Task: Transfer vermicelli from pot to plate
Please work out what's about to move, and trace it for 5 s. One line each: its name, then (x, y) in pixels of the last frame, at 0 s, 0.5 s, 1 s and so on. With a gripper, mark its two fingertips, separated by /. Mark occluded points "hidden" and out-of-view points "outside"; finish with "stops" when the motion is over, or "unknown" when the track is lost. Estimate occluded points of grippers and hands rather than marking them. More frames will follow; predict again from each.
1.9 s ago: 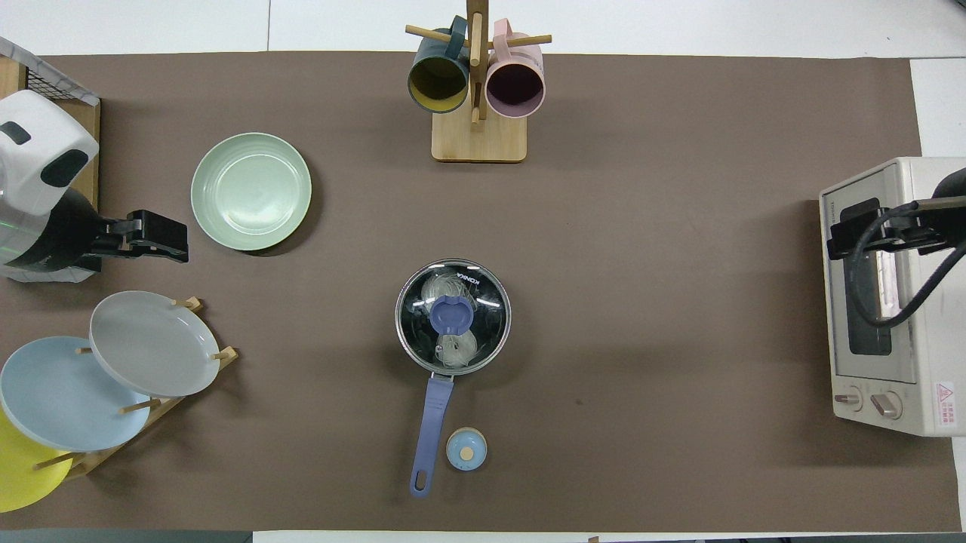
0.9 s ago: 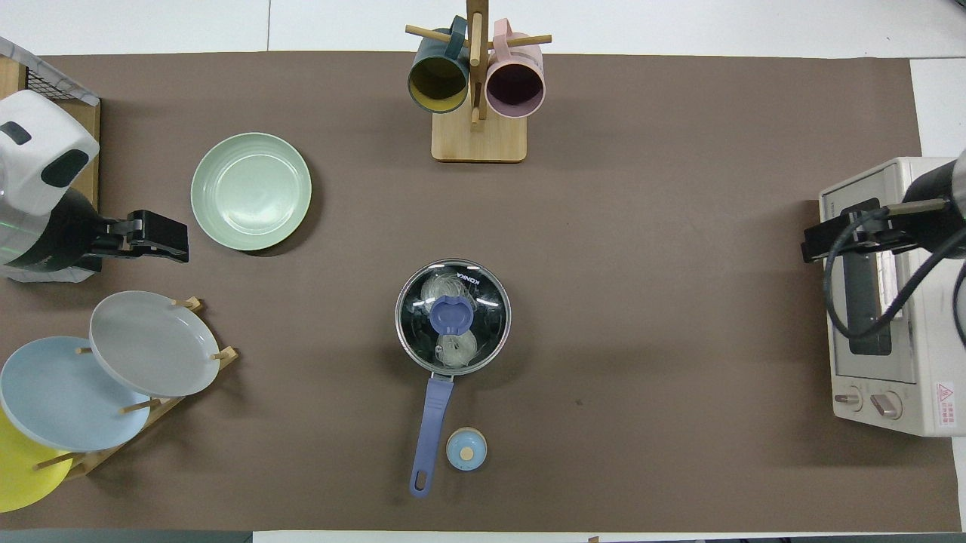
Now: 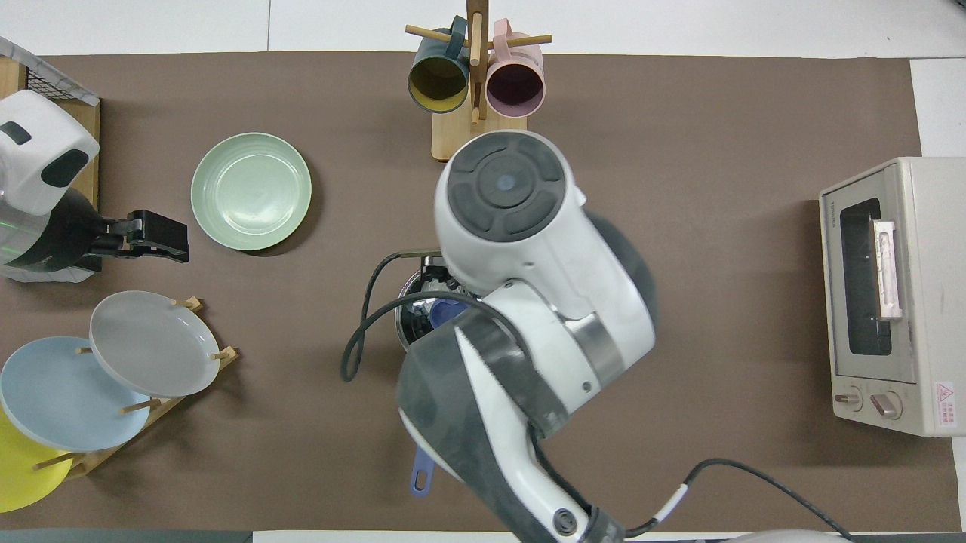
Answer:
glass lid with blue knob: (453, 315) hidden hidden hidden hidden hidden hidden hidden hidden hidden (510, 287)
robot's left gripper: (178, 250)/(95, 260) (178, 250)/(95, 260) (178, 250)/(95, 260) (178, 250)/(95, 260) (178, 250)/(95, 260) (178, 250)/(95, 260) (178, 250)/(95, 260) (178, 250)/(95, 260) (178, 250)/(95, 260) (177, 249)/(94, 259) (201, 242)/(119, 250)
robot's right gripper: (526, 274)/(456, 275) (473, 297)/(410, 298) (470, 303)/(420, 304) (472, 305)/(424, 306) (462, 316)/(428, 317) (449, 314)/(435, 315) (450, 304)/(439, 304) (453, 305)/(445, 305) (474, 297)/(468, 297) (538, 265)/(532, 266) (645, 224)/(639, 226)

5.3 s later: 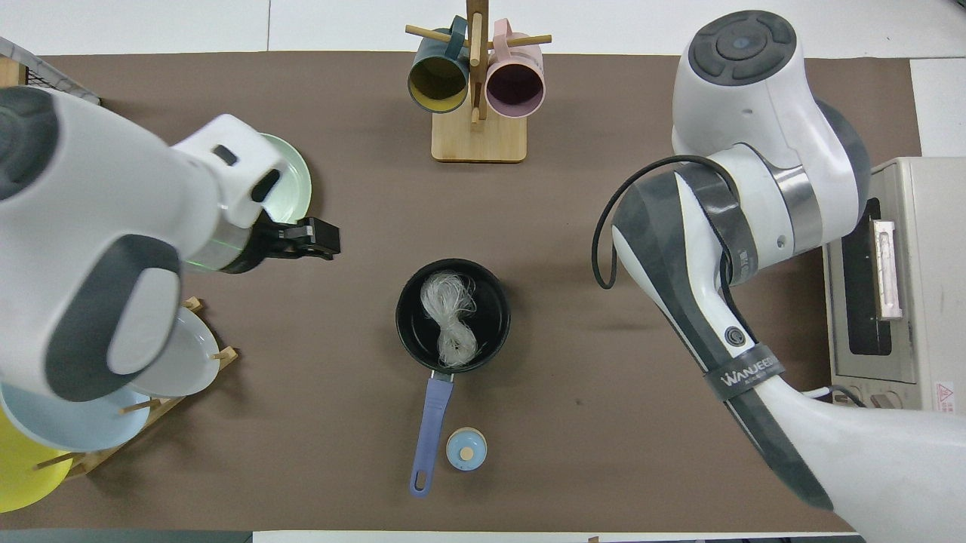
white vermicelli bundle: (450, 318) (450, 318) (450, 318) (450, 318) (451, 319) (448, 315) (442, 309) (350, 249) (218, 176) (231, 180) (238, 182)
robot's left gripper: (321, 248)/(248, 255) (447, 273)/(389, 277) (454, 291)/(398, 294) (470, 307)/(414, 309) (476, 319)/(422, 320) (465, 320)/(439, 320) (434, 299)/(430, 299) (334, 233)/(329, 234) (189, 169)/(186, 170) (213, 171)/(210, 171) (225, 178)/(221, 178)
robot's right gripper: (705, 215)/(699, 217) (705, 226)/(700, 229) (711, 230)/(706, 232) (706, 235)/(700, 237) (735, 225)/(683, 243) (827, 218)/(753, 232) (892, 236)/(808, 251) (914, 241)/(830, 252) (921, 252)/(837, 261) (925, 245)/(840, 255) (931, 246)/(849, 252)

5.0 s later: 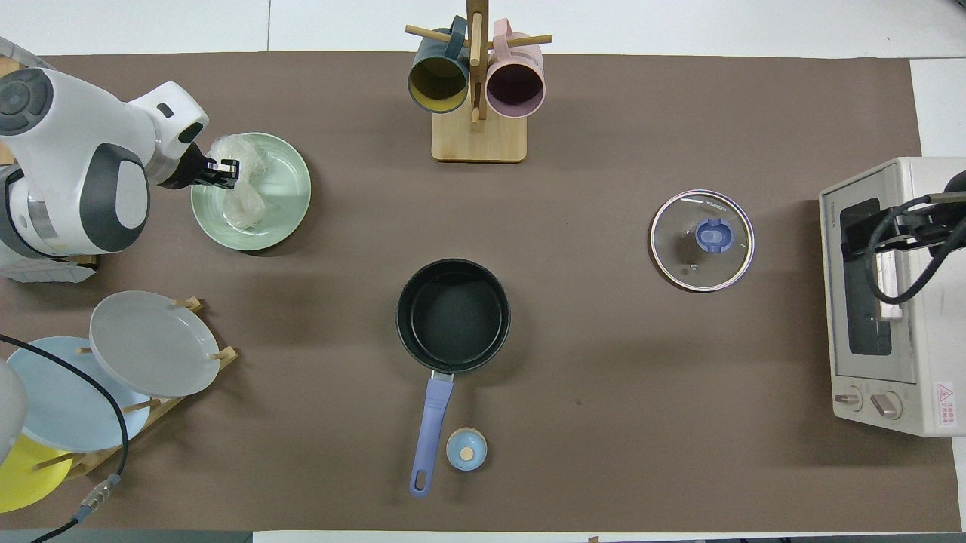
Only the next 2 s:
robot's left gripper: (225, 179)/(222, 179) (233, 179)/(206, 178) (176, 187)/(106, 189) (136, 258)/(53, 262) (164, 270)/(82, 273)

